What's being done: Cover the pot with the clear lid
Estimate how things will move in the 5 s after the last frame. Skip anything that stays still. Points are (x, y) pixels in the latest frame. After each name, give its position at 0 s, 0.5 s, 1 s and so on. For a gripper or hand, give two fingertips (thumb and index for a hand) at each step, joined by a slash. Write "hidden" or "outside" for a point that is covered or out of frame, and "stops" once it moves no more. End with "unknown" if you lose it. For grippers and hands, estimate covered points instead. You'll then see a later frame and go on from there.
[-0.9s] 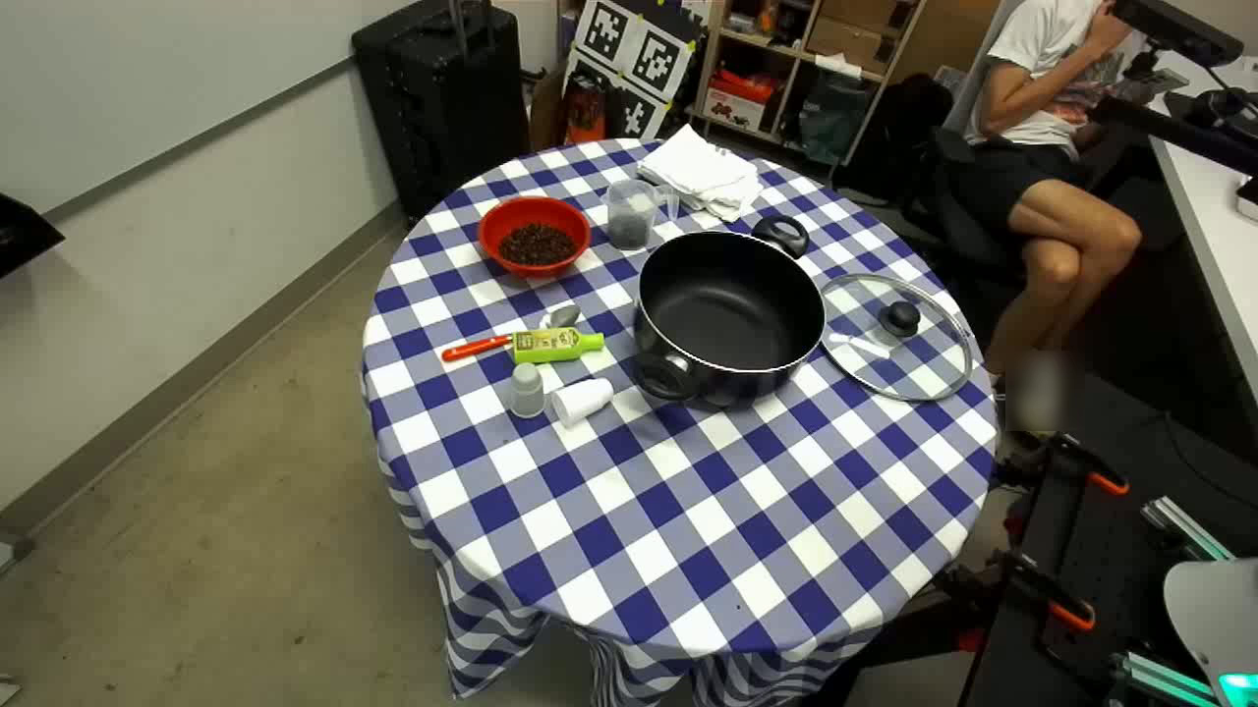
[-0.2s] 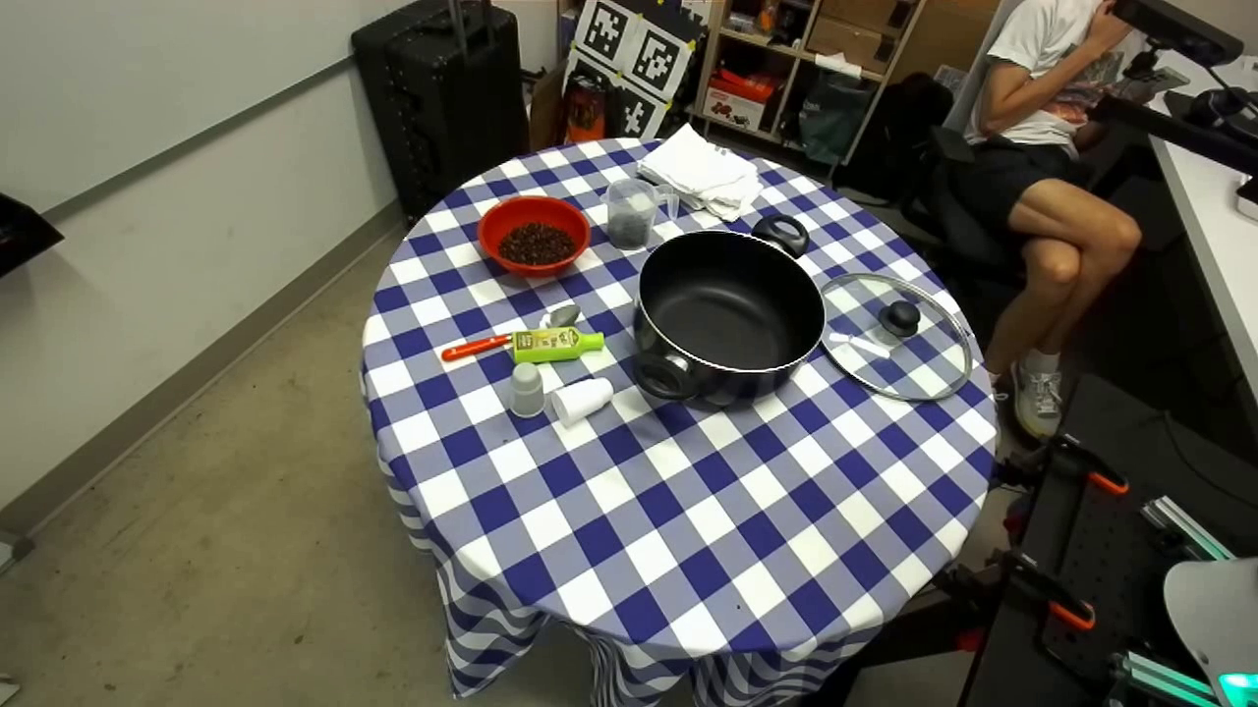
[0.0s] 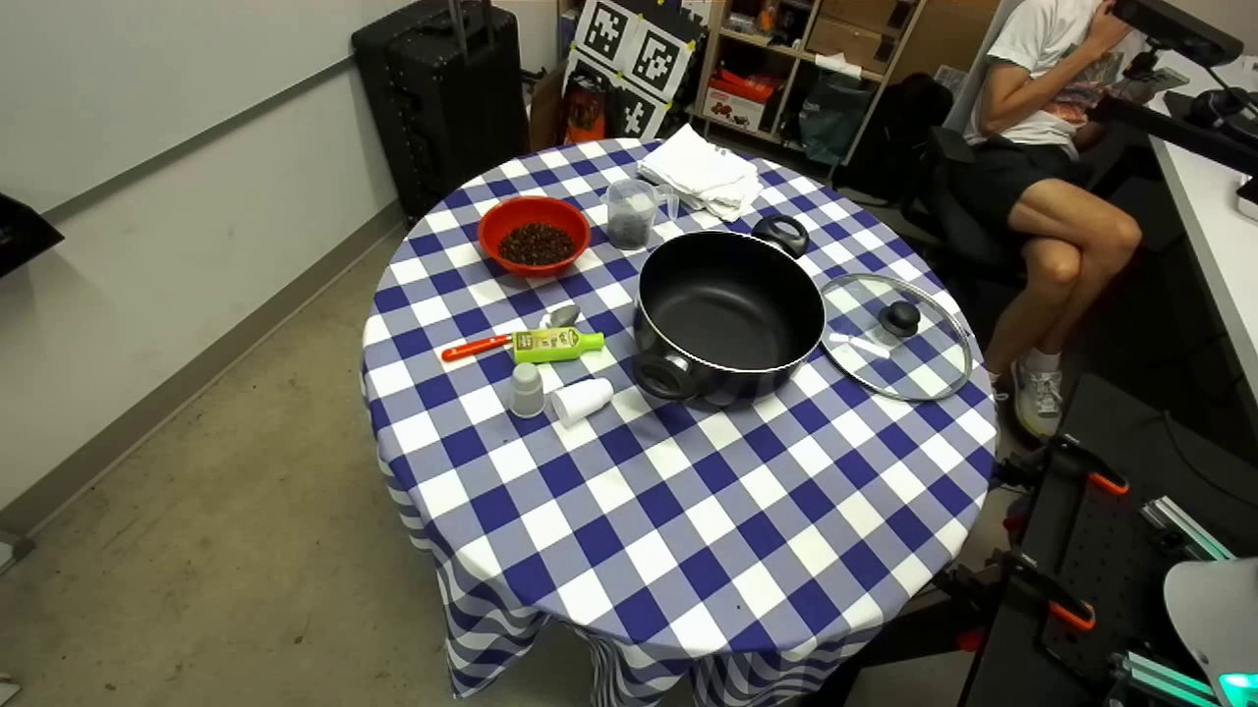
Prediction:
gripper: outside (1174, 301)/(1138, 357) (1046, 313)/(989, 335) (1002, 345)/(944, 352) (970, 328)/(915, 330) (946, 312)/(891, 311) (934, 305)/(879, 302) (926, 315)/(871, 313) (921, 317)/(881, 317) stops

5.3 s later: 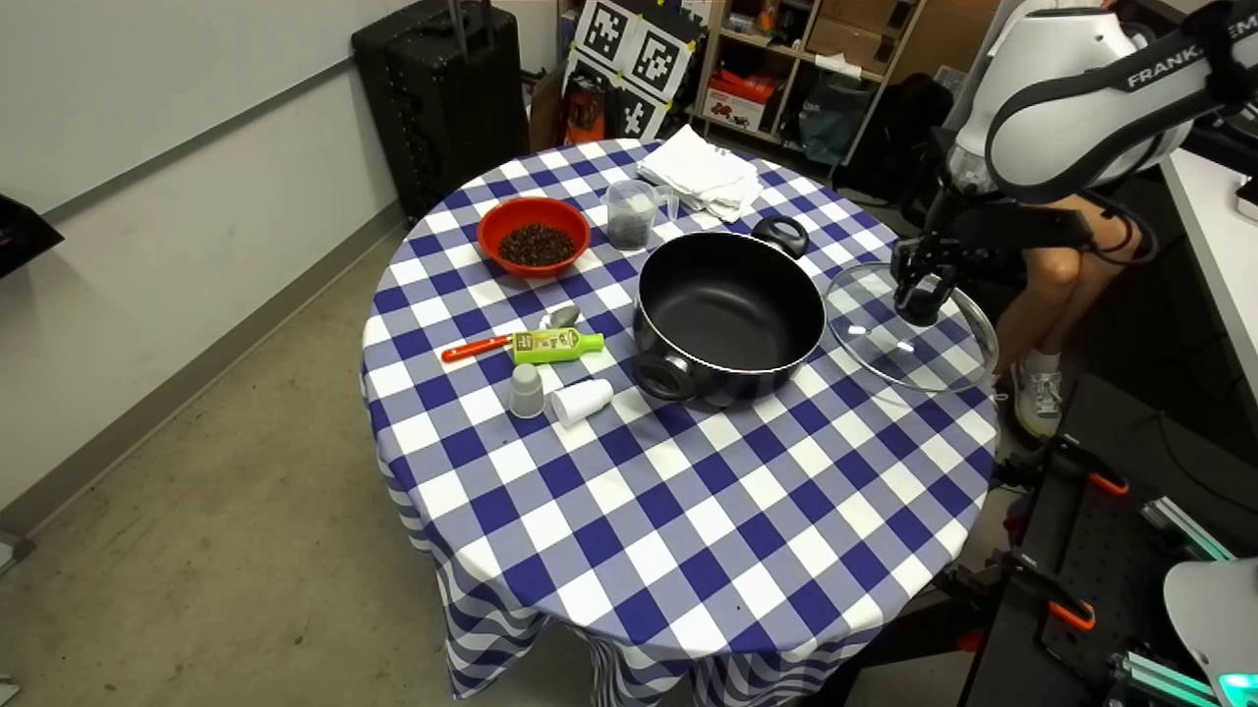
clear glass lid with black knob: (912, 326) (953, 262) (942, 222) (847, 228) (763, 247) (743, 268) (737, 285) stops
seated person's hand: outside outside outside outside outside outside outside (1108, 65)/(1126, 65) (1113, 75)/(1133, 66) (1087, 129)/(1107, 131) (1048, 208)/(1067, 220)
gripper: (929, 304)/(898, 305) (999, 239)/(963, 241) (983, 170)/(944, 178) (878, 190)/(841, 202) (788, 208)/(753, 215) (767, 242)/(733, 249) (762, 252)/(728, 257) stops

